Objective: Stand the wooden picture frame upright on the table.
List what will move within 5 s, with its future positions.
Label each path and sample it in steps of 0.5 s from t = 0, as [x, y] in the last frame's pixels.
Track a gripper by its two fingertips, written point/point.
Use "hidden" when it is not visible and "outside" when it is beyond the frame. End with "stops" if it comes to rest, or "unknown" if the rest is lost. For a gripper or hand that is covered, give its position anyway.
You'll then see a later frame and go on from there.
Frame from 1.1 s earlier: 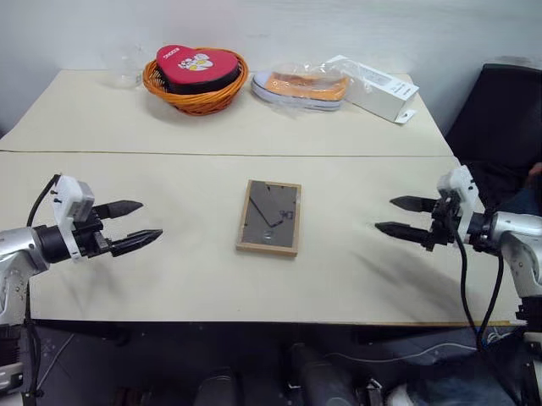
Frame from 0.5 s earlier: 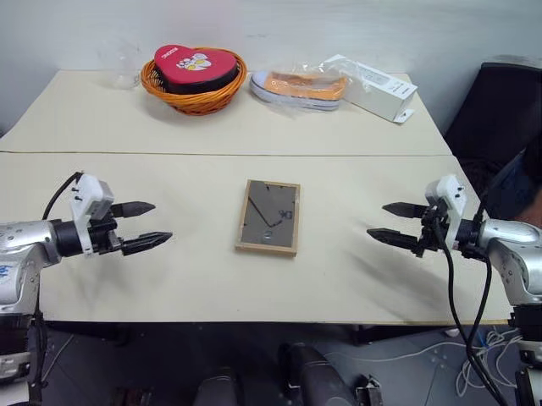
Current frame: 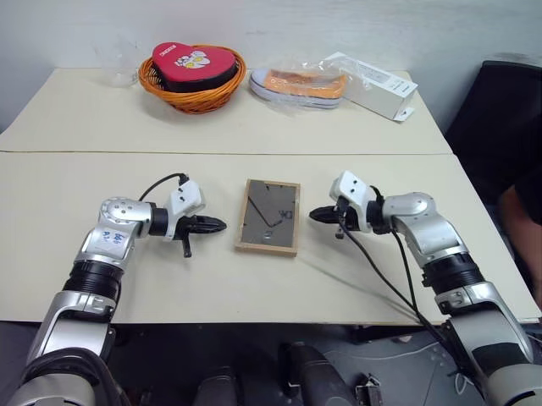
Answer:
wooden picture frame: [269, 217] [276, 219] [274, 220] [270, 219] [267, 213] [268, 206] [275, 201] [275, 198] [277, 187] [269, 185] [272, 186]
left gripper: [225, 225]/[227, 227] [240, 237]/[243, 241] [238, 241]/[244, 244] [262, 240]/[268, 237] [269, 238]/[275, 234] [270, 240]/[275, 235] [274, 236]/[279, 231] [272, 234]/[278, 229] [270, 225]/[275, 220] [219, 207]/[229, 217] [193, 196]/[210, 226]
right gripper: [309, 213]/[309, 216] [303, 209]/[303, 212] [304, 220]/[304, 222] [299, 225]/[299, 228] [301, 209]/[298, 220] [300, 186]/[292, 209] [285, 181]/[276, 213] [329, 174]/[321, 203] [291, 189]/[293, 168] [287, 182]/[285, 172] [281, 197]/[284, 190]

